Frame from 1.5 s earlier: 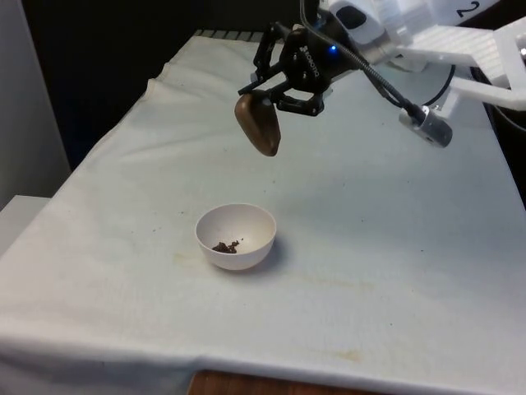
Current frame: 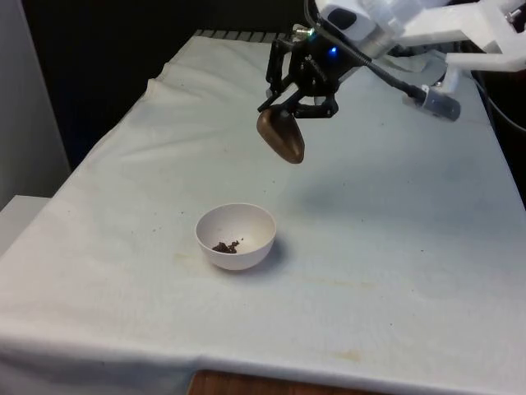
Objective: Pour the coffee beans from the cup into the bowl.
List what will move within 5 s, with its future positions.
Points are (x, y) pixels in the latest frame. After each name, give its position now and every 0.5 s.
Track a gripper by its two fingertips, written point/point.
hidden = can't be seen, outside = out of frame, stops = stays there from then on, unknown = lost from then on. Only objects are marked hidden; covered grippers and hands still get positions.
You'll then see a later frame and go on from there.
brown wooden cup: (282, 134) (274, 131) (272, 138) (272, 144) (278, 154) (286, 163) (292, 169) stops
black robot gripper: (259, 110)/(272, 116) (251, 108)/(265, 114) (248, 117)/(262, 122) (247, 127)/(261, 131) (252, 139)/(267, 143) (259, 150)/(274, 152) (264, 159)/(279, 159) (262, 163)/(276, 162) (260, 165)/(273, 163) (261, 167)/(274, 164) (262, 169)/(273, 166)

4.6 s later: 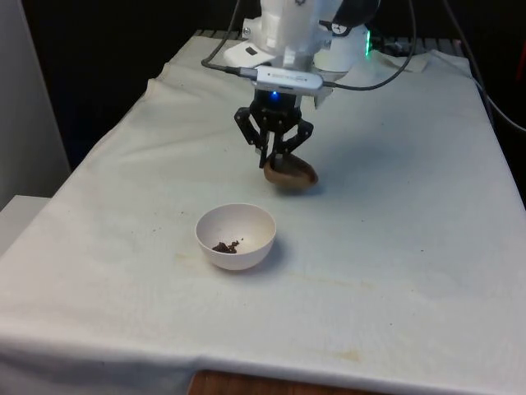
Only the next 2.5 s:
black robot gripper: (261, 167)/(274, 165) (262, 170)/(273, 166) (262, 172)/(271, 168) (255, 171)/(278, 168) (244, 154)/(282, 153) (232, 132)/(284, 135)

